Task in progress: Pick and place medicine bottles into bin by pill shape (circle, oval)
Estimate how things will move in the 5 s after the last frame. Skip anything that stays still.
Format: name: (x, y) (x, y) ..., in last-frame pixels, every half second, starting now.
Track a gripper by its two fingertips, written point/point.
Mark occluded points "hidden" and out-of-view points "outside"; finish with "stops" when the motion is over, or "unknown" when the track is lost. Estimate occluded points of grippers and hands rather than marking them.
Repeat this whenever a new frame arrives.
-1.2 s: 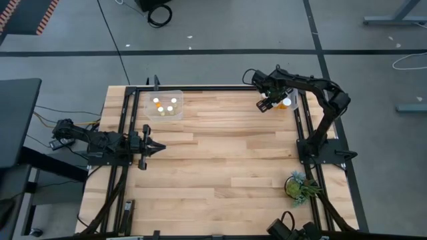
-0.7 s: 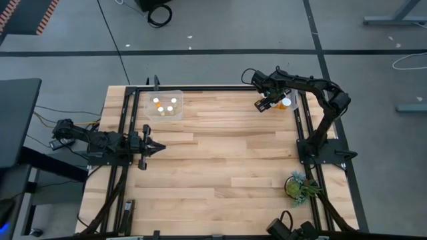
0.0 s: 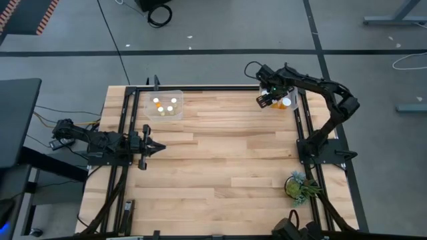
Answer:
robot's right gripper: (268, 103)/(276, 99) (263, 102)/(271, 98) (264, 107)/(272, 103) (263, 105)/(272, 101) (266, 101)/(275, 97) (264, 99)/(272, 93) (254, 119)/(259, 110) (256, 138)/(257, 127) (260, 142)/(260, 132) stops

